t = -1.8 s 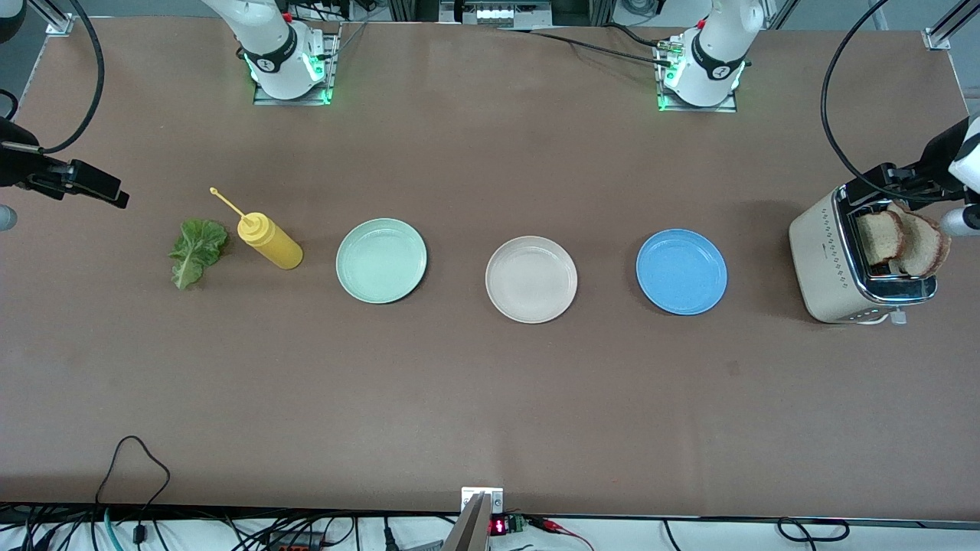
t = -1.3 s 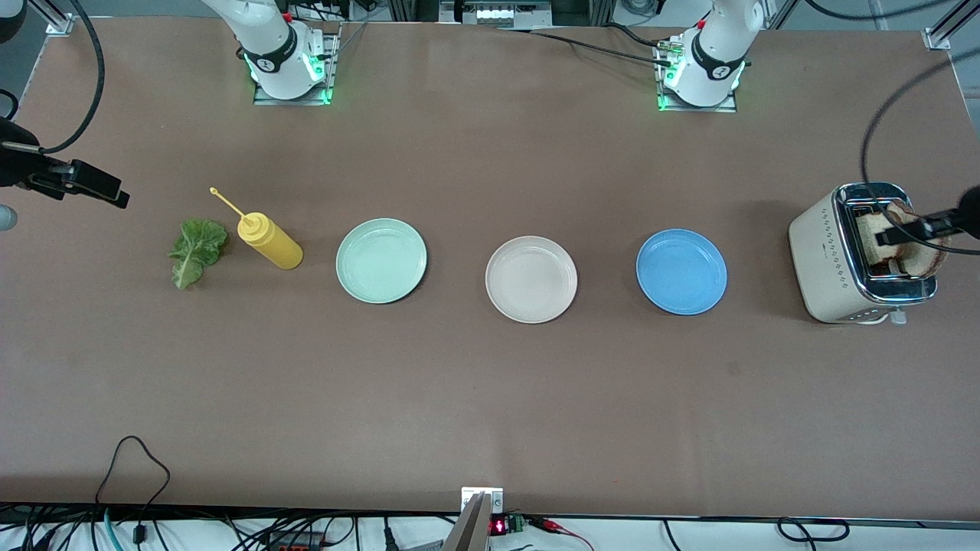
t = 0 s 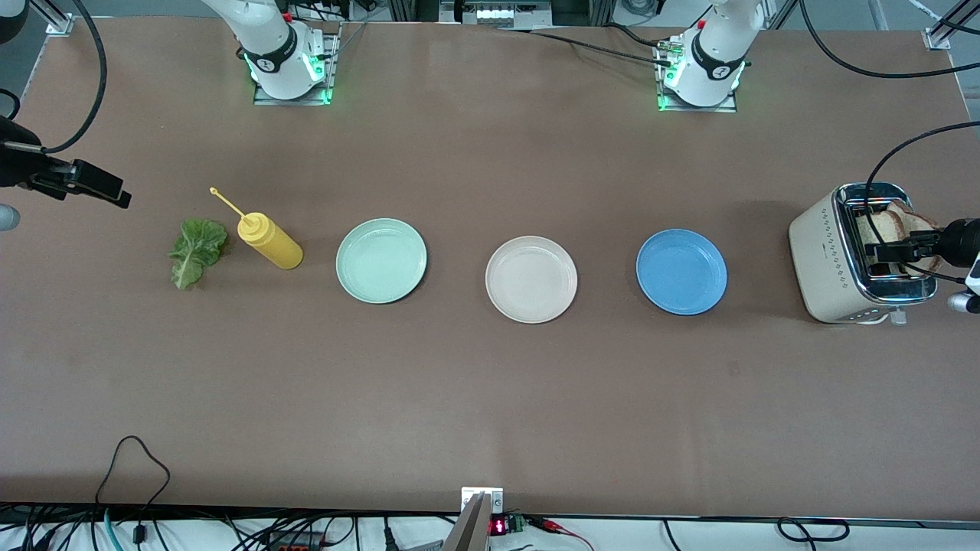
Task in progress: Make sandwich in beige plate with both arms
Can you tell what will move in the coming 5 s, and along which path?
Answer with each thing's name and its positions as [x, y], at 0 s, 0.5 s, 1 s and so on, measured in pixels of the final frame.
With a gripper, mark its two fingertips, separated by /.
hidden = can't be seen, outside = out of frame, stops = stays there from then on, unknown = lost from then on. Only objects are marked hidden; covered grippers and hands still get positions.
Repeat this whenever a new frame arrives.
bread slice: [884, 236] [884, 236] [884, 236] [884, 236] [881, 234] [878, 233] [878, 229] [842, 225] [753, 227] [663, 230] [565, 246]
robot's left gripper: [868, 249]/[910, 238] [868, 248]/[909, 236] [862, 246]/[901, 234] [865, 241]/[894, 232] [866, 237]/[890, 230] [872, 234]/[876, 233] [873, 230]/[877, 229] [907, 198]/[911, 197] [832, 181]/[836, 181] [689, 195]/[693, 196] [559, 231]/[562, 231]

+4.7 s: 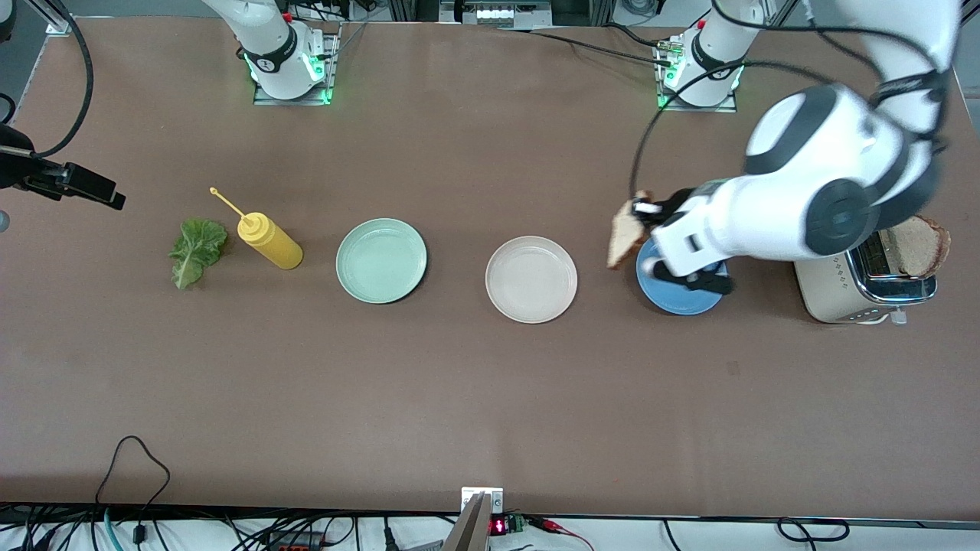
bread slice: [628, 231] [539, 256] [527, 270] [519, 269] [520, 273] [524, 276] stops
robot's left gripper: [633, 213]/[637, 214] [544, 241]/[547, 242] [530, 258]/[533, 258] [524, 258]/[527, 258] [535, 266]/[539, 266] [538, 274]/[561, 273] [584, 264]/[621, 265] [718, 268]/[766, 266] [822, 252]/[882, 249] [854, 212]/[918, 209] [832, 212]/[895, 210]
robot's right gripper: [63, 195]/[119, 204] [50, 197]/[102, 209] [47, 205]/[90, 220] [50, 208]/[87, 223] [89, 222]/[121, 237] [111, 219]/[143, 231] [108, 223]/[140, 219] [125, 234]/[150, 210] [158, 241]/[174, 204] [195, 238]/[204, 196] [218, 245]/[225, 205]

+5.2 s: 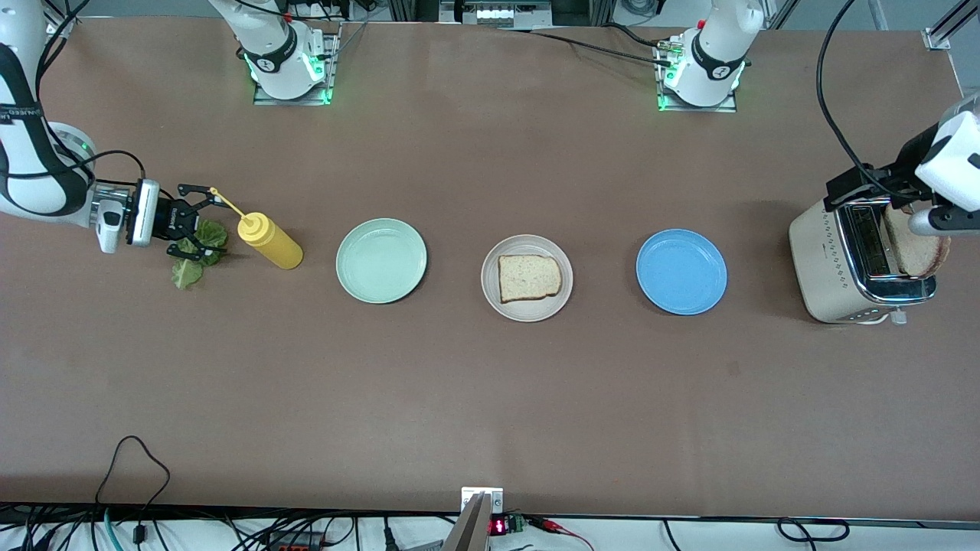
yellow mustard bottle: [269, 240] [269, 240] [269, 240] [271, 242] [272, 246] [272, 249] [271, 252] [268, 257] [260, 260] [268, 255] [314, 236]
robot's right gripper: [226, 249]/[233, 209] [240, 260]/[248, 221] [248, 266]/[257, 227] [260, 269]/[269, 230] [266, 272]/[276, 233] [269, 272]/[278, 233] [276, 268]/[282, 241] [275, 268]/[281, 245] [262, 274]/[269, 251] [267, 267]/[275, 241] [303, 248]/[315, 223]

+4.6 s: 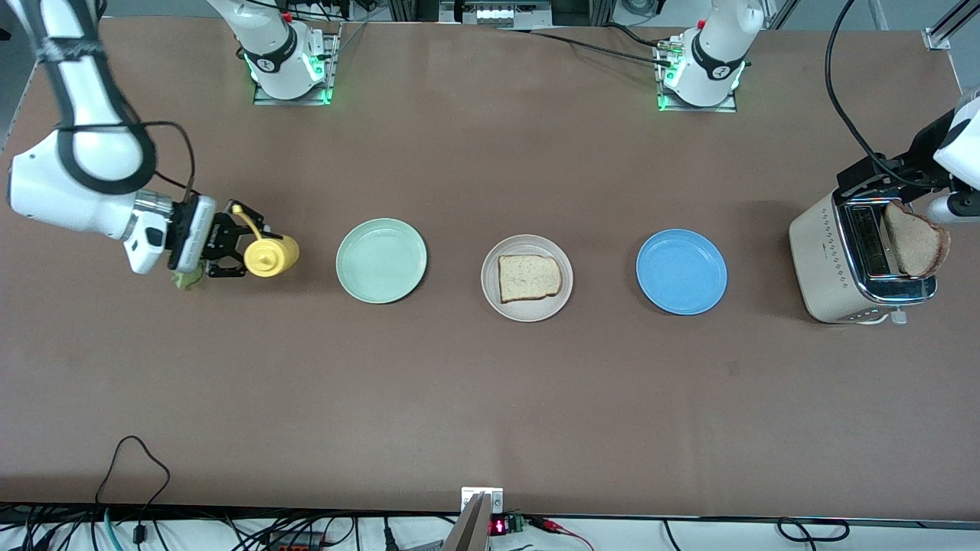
yellow mustard bottle: [271, 254] [319, 234] [373, 225] [422, 222] [450, 243] [467, 257] [463, 259] [432, 274] [346, 286] [280, 275] [248, 260]
robot's right gripper: [271, 265]/[279, 240] [306, 245]/[318, 220] [346, 223]/[358, 199] [398, 233]/[407, 211] [442, 259]/[450, 239] [447, 265]/[455, 245] [445, 267]/[454, 248] [405, 274]/[420, 252] [311, 293]/[327, 268] [262, 278]/[273, 251] [242, 274]/[250, 248]

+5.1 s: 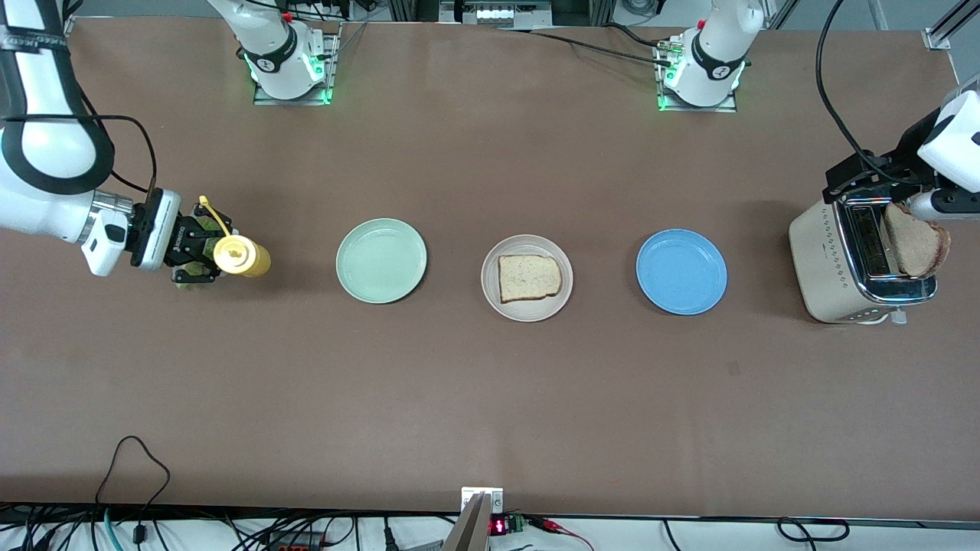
yellow mustard bottle: [242, 257] [248, 248] [263, 254] [273, 258] stops
robot's right gripper: [242, 271]/[249, 245] [253, 265]/[259, 240] [269, 269]/[275, 246] [278, 272]/[282, 250] [279, 274]/[284, 252] [278, 276]/[284, 254] [272, 283]/[282, 246] [271, 284]/[282, 246] [264, 285]/[275, 246] [259, 282]/[270, 244] [249, 276]/[259, 238]

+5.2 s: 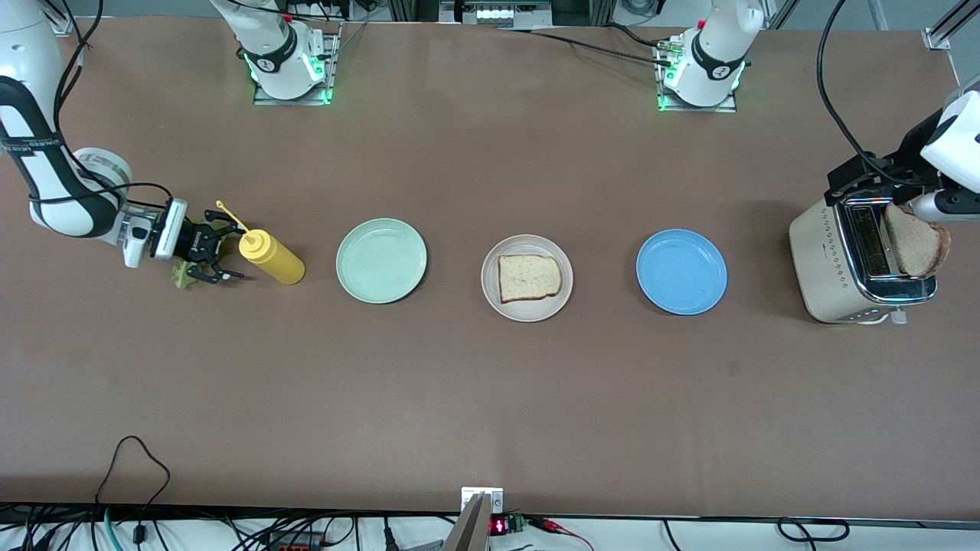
robot's right gripper: [242, 274]/[253, 237] [179, 269]/[197, 233] [109, 275]/[136, 239] [109, 270]/[136, 246] [113, 272]/[146, 265] [131, 269]/[171, 275] [146, 275]/[186, 281] [162, 274]/[200, 280] [169, 275]/[195, 279] [183, 277]/[185, 277] [170, 278]/[172, 278]

